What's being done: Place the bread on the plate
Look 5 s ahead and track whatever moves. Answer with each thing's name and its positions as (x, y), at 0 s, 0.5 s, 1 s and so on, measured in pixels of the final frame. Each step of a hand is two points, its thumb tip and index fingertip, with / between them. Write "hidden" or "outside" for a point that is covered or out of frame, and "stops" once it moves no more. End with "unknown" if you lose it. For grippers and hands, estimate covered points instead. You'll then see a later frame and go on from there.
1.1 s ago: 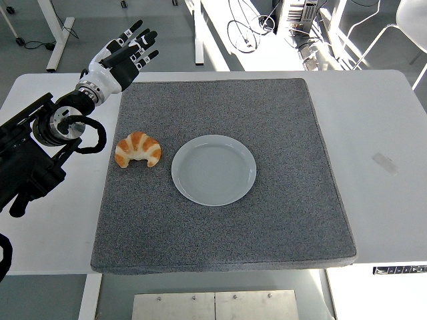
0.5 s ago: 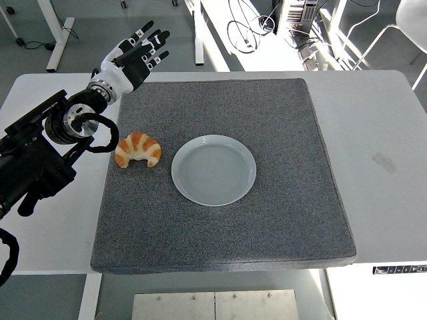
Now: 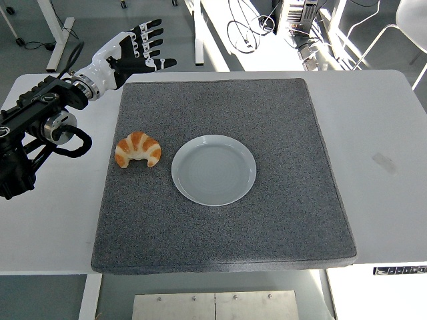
croissant bread: (137, 148) (137, 148) (137, 148) (137, 148) (137, 148) (137, 148) (137, 148) (138, 141) (143, 104) (180, 91) (220, 110)
black and white robot hand: (175, 63)/(161, 21) (171, 96)/(169, 34) (147, 105)/(147, 42) (115, 149)/(133, 96) (124, 161)/(144, 112) (133, 162)/(152, 115) (140, 163)/(157, 117) (144, 152)/(157, 132) (150, 113)/(161, 93) (187, 101)/(199, 81) (225, 120)/(241, 102)

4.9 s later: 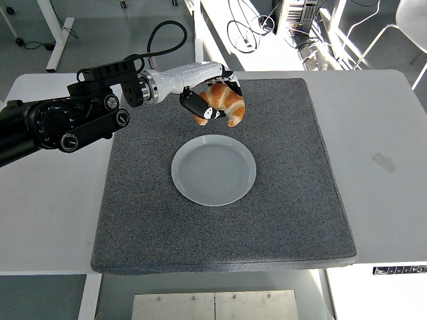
croissant bread: (220, 104) (219, 137) (224, 160) (219, 161) (219, 160) (228, 158) stops
black and white robot hand: (225, 114)/(242, 95) (223, 146)/(241, 132) (228, 169)/(245, 156) (224, 170)/(241, 157) (222, 171)/(241, 153) (225, 164)/(257, 117) (232, 104)/(246, 46) (204, 49)/(193, 6) (163, 28)/(138, 2) (141, 40)/(117, 13) (140, 38)/(118, 14)

